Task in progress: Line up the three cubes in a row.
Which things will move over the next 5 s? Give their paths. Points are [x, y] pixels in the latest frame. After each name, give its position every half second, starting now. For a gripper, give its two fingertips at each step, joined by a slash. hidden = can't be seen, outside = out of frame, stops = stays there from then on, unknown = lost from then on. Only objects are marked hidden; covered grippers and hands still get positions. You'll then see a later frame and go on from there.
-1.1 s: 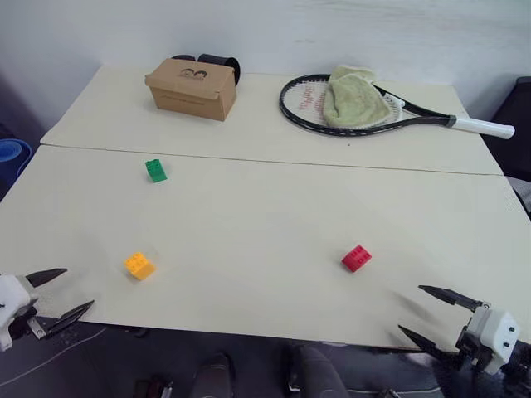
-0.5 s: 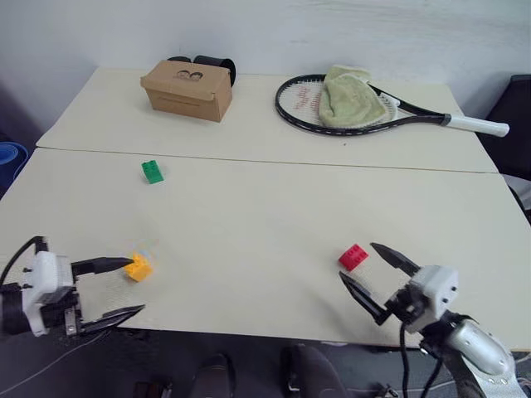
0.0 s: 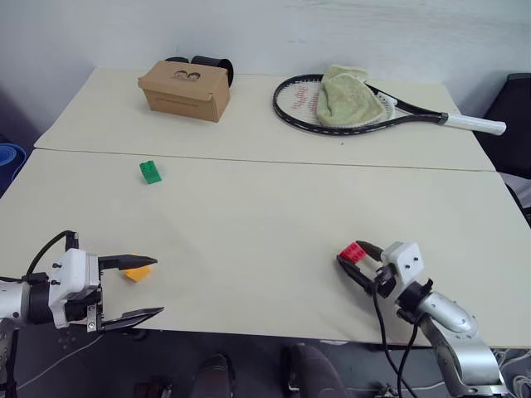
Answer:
red cube: [352, 254] [333, 258] [313, 260] [314, 260] [316, 260] [316, 260] [316, 260] [316, 260] [319, 260] [314, 260] [314, 260]
green cube: [150, 172] [148, 172] [150, 172] [151, 172] [154, 170] [154, 170] [156, 169] [160, 155] [219, 218] [257, 251] [256, 257]
yellow cube: [137, 268] [134, 268] [134, 268] [135, 267] [137, 265] [139, 265] [148, 259] [149, 258] [153, 255] hidden [147, 259]
left gripper: [158, 261]/[164, 308] [160, 265]/[166, 313] [141, 268]/[152, 313] [63, 253]/[94, 280] [65, 179]/[103, 177] [139, 156]/[162, 154] [149, 162]/[172, 163] [153, 153]/[170, 153] [231, 213]/[231, 233] [268, 246]/[265, 265] [259, 236]/[254, 265]
right gripper: [355, 241]/[336, 256] [325, 248]/[322, 266] [308, 242]/[308, 266] [339, 202]/[331, 245] [368, 191]/[348, 228] [358, 187]/[339, 225] [360, 193]/[339, 230] [359, 196]/[339, 233] [382, 228]/[367, 268] [376, 229]/[360, 271] [369, 228]/[355, 270]

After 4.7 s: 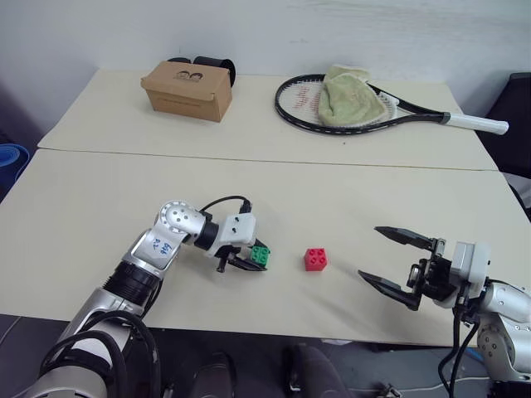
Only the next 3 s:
yellow cube: hidden [147, 259] [142, 261] [142, 259] [142, 257] [187, 248] [192, 252]
left gripper: [270, 250]/[267, 269] [251, 226]/[246, 262] [87, 253]/[108, 288] [112, 252]/[129, 276] [137, 250]/[150, 264] [188, 239]/[190, 258] [193, 242]/[192, 270]
right gripper: [373, 228]/[358, 270] [366, 227]/[353, 270] [329, 228]/[324, 278] [335, 235]/[330, 284] [340, 241]/[335, 289] [353, 243]/[346, 290] [358, 240]/[350, 287]

